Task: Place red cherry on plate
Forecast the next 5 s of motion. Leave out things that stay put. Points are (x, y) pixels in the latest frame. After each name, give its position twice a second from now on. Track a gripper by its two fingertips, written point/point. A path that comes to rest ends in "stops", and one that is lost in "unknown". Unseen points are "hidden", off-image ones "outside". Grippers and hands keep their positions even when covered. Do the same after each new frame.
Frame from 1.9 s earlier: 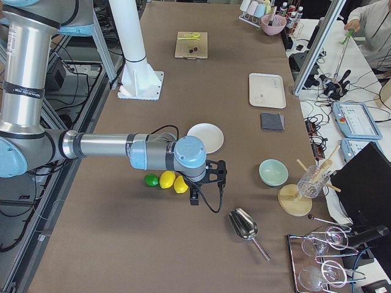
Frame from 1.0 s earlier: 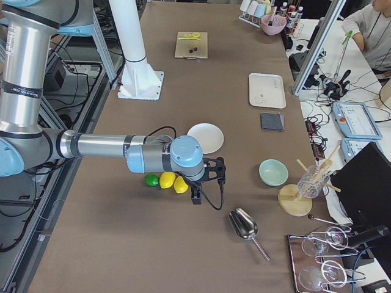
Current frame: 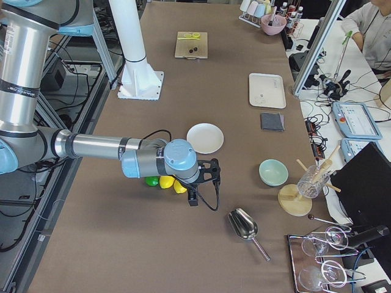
white round plate: (205, 138) (205, 138) (205, 138) (205, 138) (205, 138) (205, 138) (207, 132) (210, 114) (209, 95) (204, 89) (199, 84)
robot's left gripper: outside outside outside outside outside outside outside (213, 1)/(211, 4) (207, 15)/(206, 18) (202, 28)/(200, 32) (196, 41)/(195, 45)
robot's right gripper: (194, 177)/(196, 199) (196, 169)/(198, 190) (208, 152)/(208, 171) (215, 148)/(216, 165) (211, 145)/(211, 159) (207, 147)/(207, 155) (207, 148)/(207, 149) (212, 127)/(212, 127) (207, 105)/(207, 105) (198, 97)/(198, 98) (195, 95)/(194, 96)

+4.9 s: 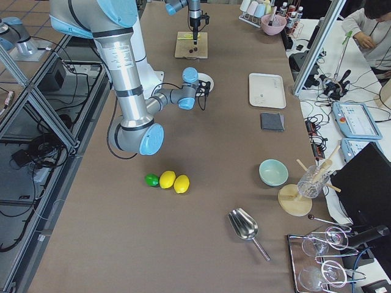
dark red cherry: (195, 49) (195, 49) (196, 49) (197, 50) (197, 51) (198, 59) (198, 68) (199, 76) (201, 82) stops
dark red cherry: (191, 51) (191, 51) (192, 52) (192, 54) (192, 56) (193, 64) (193, 74) (194, 80) (195, 83) stops
robot's left gripper: (196, 39)/(196, 44) (195, 44)/(194, 49) (195, 47)/(195, 50) (196, 49)/(195, 51) (197, 50)/(197, 51) (200, 56)/(200, 57) (197, 67)/(197, 67) (198, 73)/(198, 74) (201, 64)/(201, 69) (209, 41)/(207, 48) (213, 16)/(209, 22)
robot's right gripper: (195, 96)/(194, 97) (197, 88)/(196, 96) (201, 86)/(198, 100) (205, 90)/(201, 104) (209, 101)/(205, 116) (204, 128)/(204, 146) (196, 150)/(196, 169) (193, 157)/(194, 176) (193, 158)/(194, 177) (194, 163)/(196, 183) (203, 172)/(205, 192)

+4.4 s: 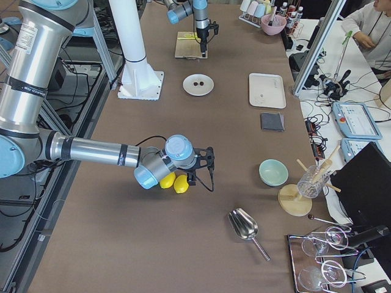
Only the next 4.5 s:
robot's left gripper: (207, 47)/(205, 54) (213, 22)/(210, 27) (215, 2)/(210, 7) outside/(208, 2) outside/(210, 0) stops
robot's right gripper: (194, 161)/(195, 180) (201, 170)/(203, 190) (208, 174)/(210, 195) (209, 175)/(211, 196) (209, 174)/(212, 195) (213, 170)/(217, 191) (221, 162)/(225, 183) (220, 165)/(224, 185) (219, 170)/(222, 190) (222, 175)/(225, 196)

